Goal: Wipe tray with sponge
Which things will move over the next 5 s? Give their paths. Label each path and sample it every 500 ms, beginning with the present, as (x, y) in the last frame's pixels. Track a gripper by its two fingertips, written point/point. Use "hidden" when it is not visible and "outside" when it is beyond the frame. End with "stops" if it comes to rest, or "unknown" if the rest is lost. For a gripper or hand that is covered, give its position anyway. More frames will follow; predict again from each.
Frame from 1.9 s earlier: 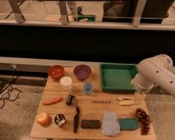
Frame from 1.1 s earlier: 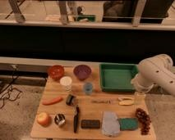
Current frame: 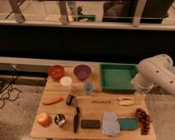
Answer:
robot's right gripper: (137, 102)/(132, 82) (137, 102)/(132, 82) (137, 102)/(132, 82) (137, 102)/(132, 82) (136, 102)/(132, 82) (137, 104)/(133, 84) (138, 108)/(134, 88) (141, 117)/(136, 95) (141, 117)/(136, 96) (141, 123)/(136, 101) (140, 130)/(134, 107)

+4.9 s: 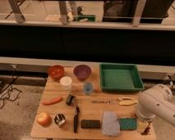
robot's right gripper: (141, 129)/(135, 106) (137, 132)/(131, 109) (136, 135)/(129, 112) (134, 136)/(126, 114) (133, 136)/(125, 114) (133, 136)/(125, 115) (133, 137)/(126, 116) stops

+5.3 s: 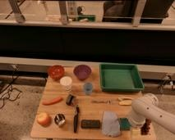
green sponge: (129, 124) (129, 124) (129, 124) (129, 124) (129, 124) (129, 124) (129, 124) (129, 127) stops
robot's right gripper: (134, 137)/(126, 116) (134, 137)/(126, 116) (134, 137)/(126, 116) (134, 137)/(126, 116) (134, 137)/(126, 116) (134, 137)/(126, 116) (133, 137)/(126, 117) (130, 131)/(128, 123) (129, 127)/(129, 126) (129, 127)/(129, 126) (129, 125)/(128, 124)

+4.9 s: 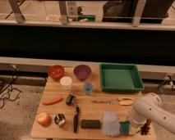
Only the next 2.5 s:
green sponge: (129, 127) (129, 123) (127, 120) (127, 118) (124, 110) (120, 102)
robot's right gripper: (129, 125)/(128, 124) (129, 122)/(128, 120) (127, 117)/(127, 116) (127, 117)/(126, 116) (123, 108)/(123, 107) (119, 99)/(119, 98)

